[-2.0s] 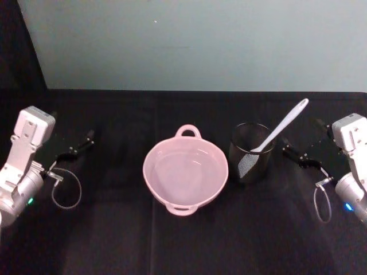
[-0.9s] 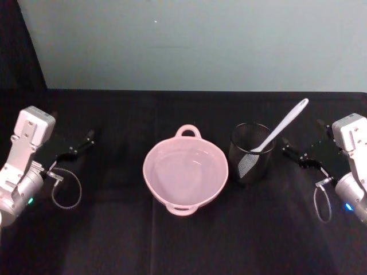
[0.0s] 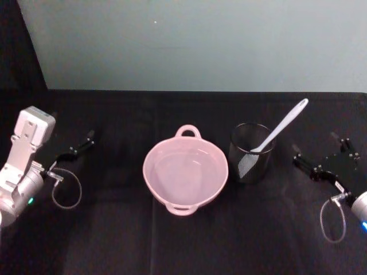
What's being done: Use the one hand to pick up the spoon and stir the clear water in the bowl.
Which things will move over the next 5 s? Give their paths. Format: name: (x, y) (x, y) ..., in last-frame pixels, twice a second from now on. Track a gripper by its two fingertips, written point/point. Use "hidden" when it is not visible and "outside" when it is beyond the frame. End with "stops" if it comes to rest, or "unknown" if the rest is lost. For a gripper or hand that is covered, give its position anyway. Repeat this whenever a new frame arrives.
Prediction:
white silicone spatula: (272, 138) (272, 138) (272, 138) (272, 138) (272, 138) (272, 138) (272, 138) (273, 138) (272, 132) (267, 117) (263, 95)
robot's right gripper: (294, 149)/(329, 136) (287, 142)/(320, 138) (281, 128)/(309, 132) (282, 117)/(309, 124) (275, 112)/(301, 119) (275, 111)/(300, 118) (282, 113)/(294, 116) (287, 115)/(291, 116) (282, 108)/(286, 109) (271, 93)/(275, 92) (266, 68)/(270, 65)

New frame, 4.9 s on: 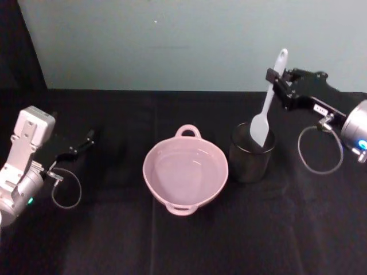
white silicone spatula: (268, 99) (244, 80) (211, 122) (193, 137) (185, 133) (177, 128) (175, 141) (173, 154) (171, 147) (183, 129) (194, 133)
robot's right gripper: (268, 74)/(273, 71) (241, 54)/(245, 51) (197, 104)/(200, 100) (191, 138)/(194, 134) (169, 134)/(173, 130) (171, 109)/(175, 106) (190, 119)/(194, 115) (170, 149)/(174, 145) (161, 129)/(165, 126) (177, 106)/(181, 104) (191, 113)/(196, 110)

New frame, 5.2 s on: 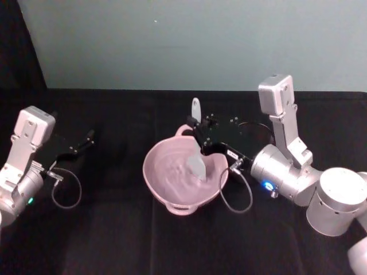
white silicone spatula: (196, 140) (181, 139) (174, 137) (196, 132) (187, 148) (173, 147) (172, 150) (174, 154) (175, 158) (184, 147) (193, 136)
robot's right gripper: (189, 121)/(193, 118) (164, 136)/(168, 132) (166, 113)/(171, 110) (191, 108)/(196, 106) (182, 130)/(187, 127) (158, 126)/(162, 124) (179, 104)/(183, 102) (192, 120)/(196, 117) (167, 139)/(171, 136) (157, 119)/(161, 117) (174, 101)/(179, 99)

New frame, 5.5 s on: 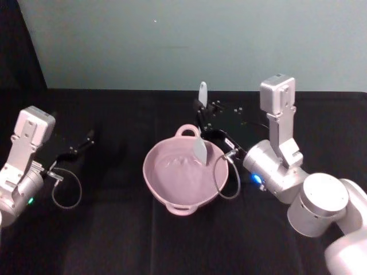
white silicone spatula: (201, 124) (213, 140) (209, 152) (183, 160) (183, 141) (185, 134) (191, 147) (178, 151) (181, 139) (193, 136) (205, 143)
robot's right gripper: (196, 104)/(200, 101) (208, 122)/(213, 119) (205, 137)/(209, 133) (179, 144)/(183, 140) (170, 121)/(174, 118) (188, 108)/(193, 105) (191, 126)/(196, 123) (165, 136)/(169, 133) (167, 115)/(171, 112) (189, 111)/(194, 108) (199, 122)/(203, 119)

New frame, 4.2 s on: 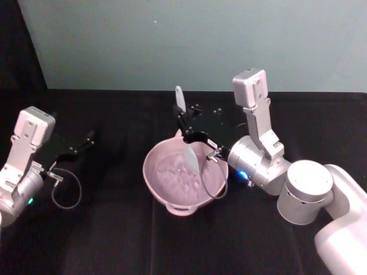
white silicone spatula: (186, 131) (198, 139) (206, 143) (199, 136) (196, 126) (196, 134) (182, 143) (172, 137) (177, 130) (177, 140) (176, 150)
robot's right gripper: (176, 110)/(180, 107) (195, 115)/(199, 112) (200, 127)/(205, 123) (192, 114)/(196, 111) (186, 105)/(190, 102) (193, 113)/(197, 109) (177, 130)/(181, 127) (162, 115)/(166, 113) (180, 103)/(185, 100) (196, 119)/(200, 116) (177, 130)/(182, 127)

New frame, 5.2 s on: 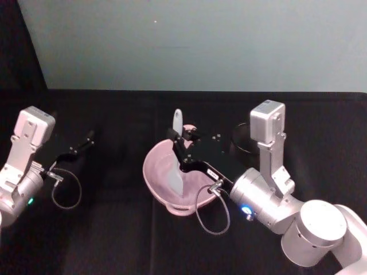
white silicone spatula: (176, 154) (170, 141) (181, 131) (193, 130) (193, 133) (200, 130) (217, 123) (249, 103) (278, 92) (274, 108) (271, 124)
robot's right gripper: (169, 133)/(174, 130) (161, 119)/(166, 116) (176, 107)/(181, 105) (193, 117)/(198, 114) (192, 128)/(196, 125) (200, 112)/(205, 109) (216, 107)/(221, 104) (260, 79)/(265, 78) (291, 70)/(296, 71) (285, 89)/(289, 90) (283, 104)/(287, 105)

